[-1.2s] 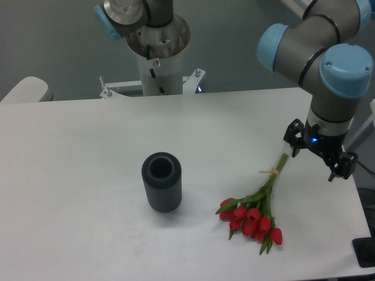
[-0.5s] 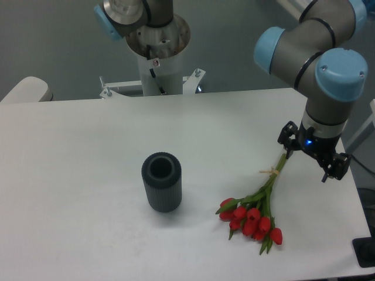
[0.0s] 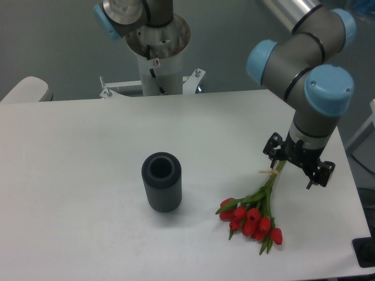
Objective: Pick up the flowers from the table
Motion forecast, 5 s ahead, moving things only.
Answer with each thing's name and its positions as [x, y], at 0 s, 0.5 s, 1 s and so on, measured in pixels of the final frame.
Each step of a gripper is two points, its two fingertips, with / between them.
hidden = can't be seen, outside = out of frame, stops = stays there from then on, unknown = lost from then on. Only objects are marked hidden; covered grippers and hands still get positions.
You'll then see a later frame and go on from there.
bouquet of red tulips: [255, 210] [255, 210] [255, 210] [255, 210] [255, 210] [255, 210] [252, 209] [250, 209] [249, 210] [252, 216] [251, 229]
gripper: [306, 185]/[274, 166] [293, 186]/[263, 167] [291, 193]/[262, 175] [287, 193]/[258, 177] [277, 190]/[249, 175] [274, 194]/[247, 180] [270, 199]/[243, 184] [266, 199]/[250, 190] [262, 200]/[252, 195] [275, 206]/[265, 201] [269, 223]/[257, 217]

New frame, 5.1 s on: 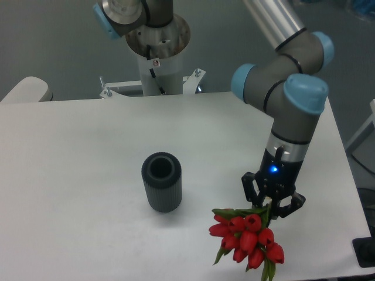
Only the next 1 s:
bouquet of red tulips: [251, 230] [237, 223] [225, 218]
gripper: [267, 225]/[254, 218] [245, 224]/[231, 217] [230, 221]/[216, 212]

